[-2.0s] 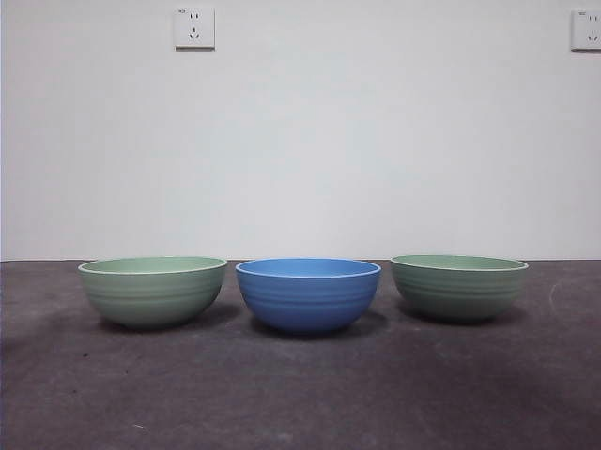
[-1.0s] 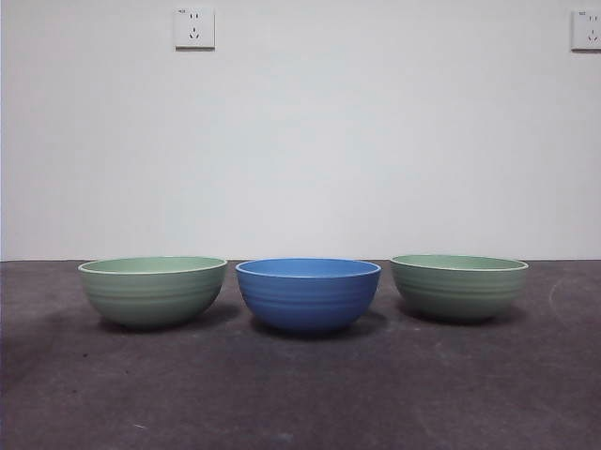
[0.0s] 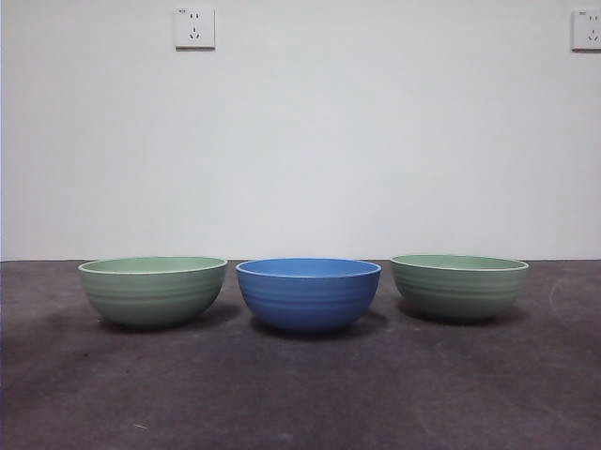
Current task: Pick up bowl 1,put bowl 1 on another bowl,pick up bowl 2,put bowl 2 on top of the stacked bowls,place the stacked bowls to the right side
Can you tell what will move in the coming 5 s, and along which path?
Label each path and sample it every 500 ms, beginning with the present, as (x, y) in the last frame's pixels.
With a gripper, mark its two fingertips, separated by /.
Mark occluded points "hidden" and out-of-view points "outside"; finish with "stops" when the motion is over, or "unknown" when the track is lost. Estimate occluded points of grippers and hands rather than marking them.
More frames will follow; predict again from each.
green bowl: (459, 288) (459, 288) (459, 288) (459, 288) (455, 277) (382, 183) (328, 249) (308, 273) (302, 276) stops
left gripper: outside outside outside outside outside outside outside outside (14, 179)/(65, 160) (52, 254)/(127, 240) (76, 283)/(122, 277)
right gripper: outside (533, 86)/(595, 110) (495, 203)/(576, 227) (489, 264)/(537, 274) (501, 264)/(519, 267) (431, 170)/(446, 175) (378, 239)/(391, 239) (356, 232)/(378, 234) (383, 115)/(422, 124) (455, 0)/(498, 10) outside

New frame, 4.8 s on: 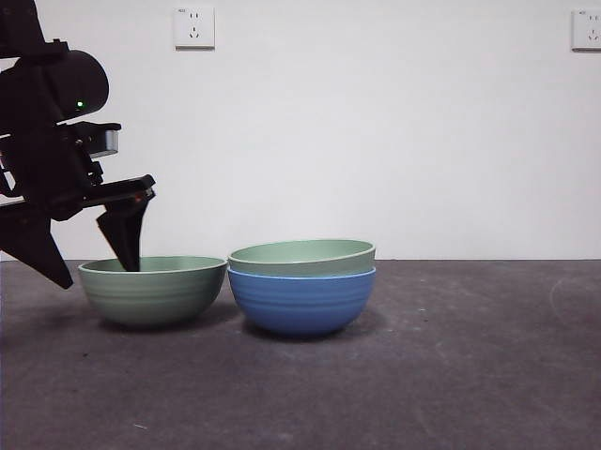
green bowl: (302, 276) (302, 276) (302, 276) (302, 276) (299, 275) (300, 276) (301, 277) (302, 277) (302, 279) (364, 233) (462, 258)
green bowl: (153, 292) (152, 289) (236, 196) (294, 184) (299, 250) (299, 259) (300, 262) (301, 262) (301, 259) (364, 214) (461, 240)
blue bowl: (301, 299) (301, 299) (301, 299) (301, 299) (299, 297) (300, 298) (301, 299) (302, 299) (301, 299) (363, 253) (462, 277)
left gripper: (69, 286)/(135, 277) (90, 278)/(101, 276) (170, 189)/(184, 185) (228, 176)/(242, 172) (235, 241)/(259, 235) (223, 183)/(272, 170) outside outside outside outside outside
right gripper: outside outside outside outside outside outside (371, 82)/(454, 123) (337, 223)/(412, 257) (344, 269)/(381, 282) (412, 218)/(435, 225) (506, 241)/(532, 246)

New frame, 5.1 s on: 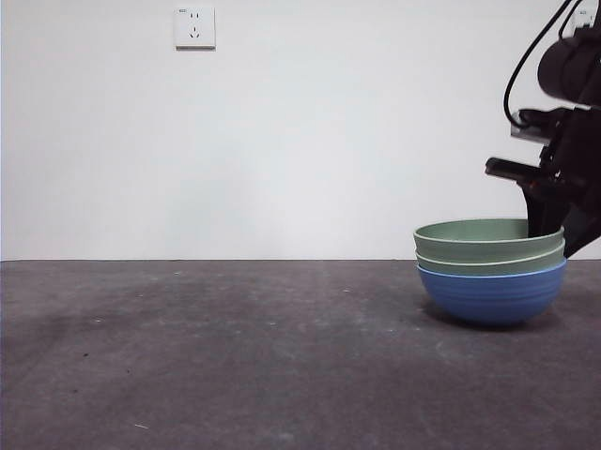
right gripper: (533, 255)/(561, 260) (529, 259)/(562, 268) (521, 216)/(566, 226) outside outside outside outside outside outside outside outside

